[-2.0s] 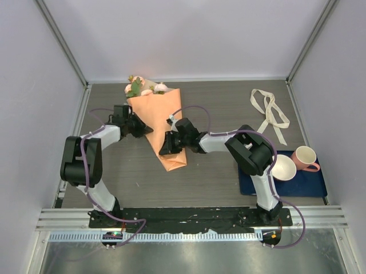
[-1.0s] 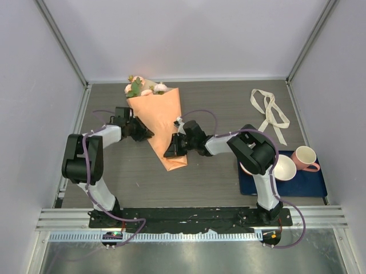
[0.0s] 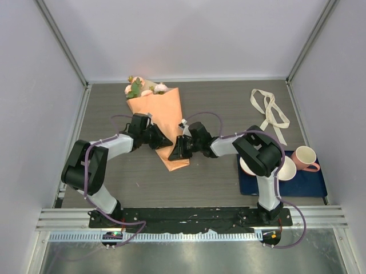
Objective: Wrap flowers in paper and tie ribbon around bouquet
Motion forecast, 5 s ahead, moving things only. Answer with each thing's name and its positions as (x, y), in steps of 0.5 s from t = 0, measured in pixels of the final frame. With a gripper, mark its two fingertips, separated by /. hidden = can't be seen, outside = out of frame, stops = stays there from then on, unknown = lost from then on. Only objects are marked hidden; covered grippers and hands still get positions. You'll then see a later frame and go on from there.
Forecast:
robot's left gripper: (172, 144)/(172, 143) (171, 154)/(171, 154) (171, 154)/(171, 154) (170, 155)/(172, 153) (171, 158)/(171, 158) stops
robot's right gripper: (169, 159)/(170, 159) (167, 160)/(168, 160) (174, 155)/(176, 155) (179, 162)/(180, 163) (179, 162)/(180, 162) (186, 150)/(187, 150) (183, 145)/(185, 145) (184, 140)/(185, 141) (182, 133)/(183, 134) (182, 122)/(183, 122) (182, 112)/(182, 112)

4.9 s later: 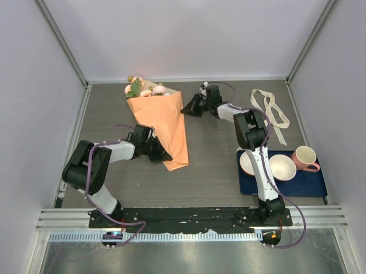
flower bouquet in orange paper: (161, 118) (161, 118) (161, 118) (161, 119) (162, 120) (162, 120) (162, 120) (162, 120) (164, 119) (167, 117) (178, 106)
robot's left gripper: (171, 159)/(171, 159) (171, 159)/(171, 159) (171, 160)/(171, 160) (170, 162)/(171, 162) (171, 151)/(176, 148) (175, 153)/(176, 152) (168, 157)/(173, 155) (144, 148)/(155, 136) (148, 140)/(156, 130) (160, 134)/(160, 134) (184, 118)/(184, 117)
robot's right gripper: (182, 112)/(182, 113) (181, 104)/(181, 105) (181, 97)/(181, 98) (185, 90)/(186, 91) (184, 102)/(187, 103) (185, 152)/(188, 153) (185, 160)/(188, 161) (188, 148)/(195, 149) (198, 148)/(205, 150) (202, 147)/(209, 149) (217, 143)/(226, 146)

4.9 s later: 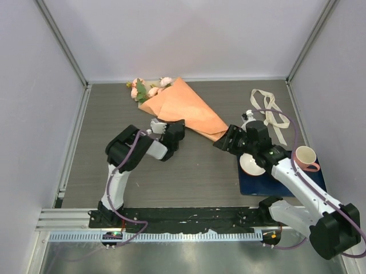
flower bouquet in orange paper: (177, 107) (186, 98) stops
cream ribbon: (271, 114) (271, 114) (271, 114) (268, 118) (267, 117) (267, 117) (267, 117) (267, 117) (265, 118) (224, 112) (196, 127)
robot's left gripper: (182, 120)/(182, 120) (191, 112)/(192, 105) (181, 131)/(186, 119) (170, 134)/(182, 129) (123, 141)/(139, 129) (145, 150)/(157, 138) (172, 153)/(185, 146) (177, 149)/(189, 143) (168, 146)/(180, 138) (114, 147)/(127, 131) (84, 161)/(98, 141)
robot's right gripper: (215, 144)/(223, 147) (246, 119)/(256, 126) (251, 123)/(263, 130) (253, 133)/(253, 133) (181, 75)/(181, 75) (232, 98)/(241, 102) (259, 120)/(271, 127) (260, 120)/(267, 124) (260, 122)/(260, 122) (136, 96)/(136, 96) (117, 119)/(117, 119)

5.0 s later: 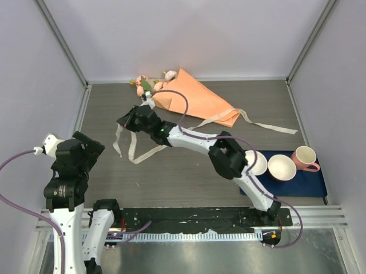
cream ribbon: (193, 128) (190, 130) (191, 129) (193, 128) (193, 128) (193, 129) (188, 135) (183, 142) (180, 147) stops
robot's left gripper: (84, 161)/(97, 142) (89, 152)/(105, 136) (122, 162)/(135, 147) (130, 161)/(137, 152) (131, 156)/(131, 156) (128, 154)/(128, 154) (115, 153)/(115, 153) (112, 148)/(112, 148) (115, 145)/(125, 133) (173, 131)/(182, 119) (182, 114)/(186, 100)
robot's right gripper: (117, 122)/(117, 122) (127, 133)/(140, 136) (241, 93)/(252, 105) (244, 109)/(255, 121) (247, 117)/(252, 132) (252, 120)/(252, 124) (264, 126)/(264, 126) (260, 133)/(260, 133) (252, 123)/(265, 135) (239, 94)/(251, 104) (237, 96)/(249, 105)

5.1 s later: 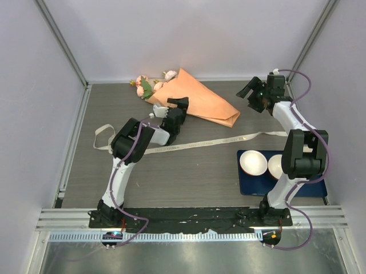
flower bouquet in orange paper: (186, 98) (186, 95) (179, 101) (176, 108) (178, 112) (177, 114) (176, 121) (174, 132) (173, 136) stops
robot's left gripper: (183, 111)/(187, 98) (185, 105)/(186, 103) (173, 110)/(173, 110) (171, 115)/(171, 115) (168, 116)/(168, 116) (167, 117)/(167, 117) (165, 124)/(165, 124) (163, 136)/(163, 136) (159, 143)/(161, 141) (148, 137)/(156, 131) (112, 148)/(123, 133)
robot's right gripper: (237, 95)/(249, 105) (237, 94)/(248, 104) (234, 97)/(244, 107) (210, 111)/(222, 117) (190, 117)/(200, 119) (192, 118)/(193, 118) (191, 124)/(191, 124) (188, 142)/(188, 142) (188, 145)/(188, 145) (183, 146)/(189, 148) (225, 125)/(239, 133)

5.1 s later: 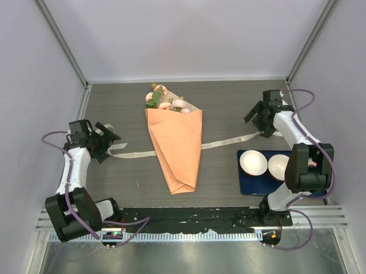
cream ribbon: (179, 150) (179, 150) (179, 150) (177, 150) (176, 150) (172, 150) (166, 151) (150, 153) (150, 151) (155, 151) (158, 152)
robot's left gripper: (109, 154)/(119, 138) (109, 167)/(120, 151) (110, 160)/(118, 147) (103, 158)/(114, 142) (96, 159)/(103, 142) (98, 146)/(99, 146) (93, 127)/(93, 127) (114, 137)/(114, 137) (123, 151)/(123, 151) (149, 145)/(149, 145) (176, 140)/(176, 140)
robot's right gripper: (246, 123)/(259, 134) (257, 133)/(266, 143) (256, 129)/(266, 141) (255, 125)/(265, 137) (259, 130)/(260, 132) (261, 128)/(261, 129) (241, 113)/(241, 113) (164, 121)/(164, 121) (128, 145)/(132, 143) (165, 129)/(177, 125) (171, 156)/(179, 148)

